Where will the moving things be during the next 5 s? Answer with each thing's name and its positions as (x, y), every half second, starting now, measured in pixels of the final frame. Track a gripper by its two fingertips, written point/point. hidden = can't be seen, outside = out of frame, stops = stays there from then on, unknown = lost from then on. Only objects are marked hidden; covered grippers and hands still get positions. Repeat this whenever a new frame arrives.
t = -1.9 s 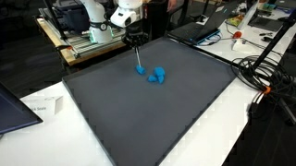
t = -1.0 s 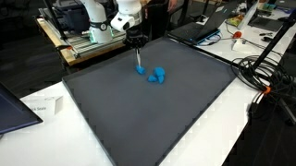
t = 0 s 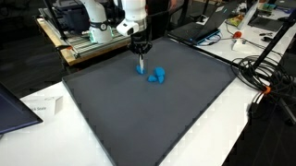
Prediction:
white dough scraper: (141, 63) (143, 64) (145, 64) (146, 68) (140, 73) (137, 74) (137, 70) (137, 64) (132, 64) (126, 64) (123, 65)
oblong blue dough piece: (140, 70) (140, 70) (140, 70) (140, 70) (136, 71) (133, 72) stops
gripper: (141, 59)/(142, 59) (143, 59)/(143, 59) (145, 60)/(145, 60) (145, 63)/(146, 63) (140, 67)/(140, 68) (134, 71)/(135, 71) (138, 65)/(139, 65) (137, 56)/(138, 56) (133, 54)/(133, 55) (127, 58)/(128, 59) (124, 62)/(124, 63)

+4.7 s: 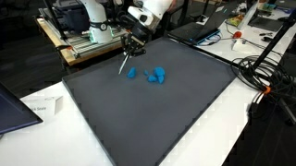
white dough scraper: (124, 64) (123, 66) (122, 68) (126, 69) (126, 66) (131, 64) (136, 65) (139, 67) (143, 68) (141, 65) (140, 62)
gripper: (125, 61)/(126, 61) (122, 64)/(123, 64) (124, 65)/(125, 65) (130, 65)/(131, 65) (129, 62)/(130, 63) (133, 59)/(134, 59) (140, 60)/(141, 61) (144, 62)/(145, 62) (146, 63)/(147, 63) (141, 57)/(142, 57) (137, 55)/(138, 55)

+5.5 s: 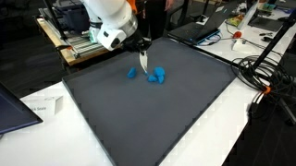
white dough scraper: (144, 61) (145, 67) (145, 72) (145, 72) (146, 72) (146, 75) (143, 76) (139, 73) (142, 64) (147, 59) (148, 56)
gripper: (141, 55)/(142, 55) (144, 61)/(145, 61) (143, 68)/(144, 68) (142, 67)/(143, 67) (144, 68)/(145, 68) (145, 72)/(145, 71) (140, 73)/(141, 73) (138, 69)/(138, 69) (140, 60)/(141, 60) (145, 55)/(145, 55) (145, 53)/(146, 52)

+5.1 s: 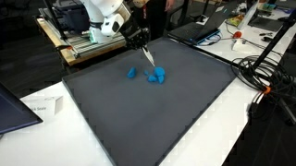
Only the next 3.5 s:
white dough scraper: (148, 56) (152, 50) (153, 47) (153, 44) (155, 43) (156, 41) (156, 36) (152, 27)
gripper: (145, 52)/(146, 52) (148, 46)/(149, 45) (151, 43)/(152, 43) (152, 41)/(153, 41) (151, 41)/(152, 41) (154, 39)/(154, 39) (155, 33)/(155, 33) (151, 23)/(151, 23)

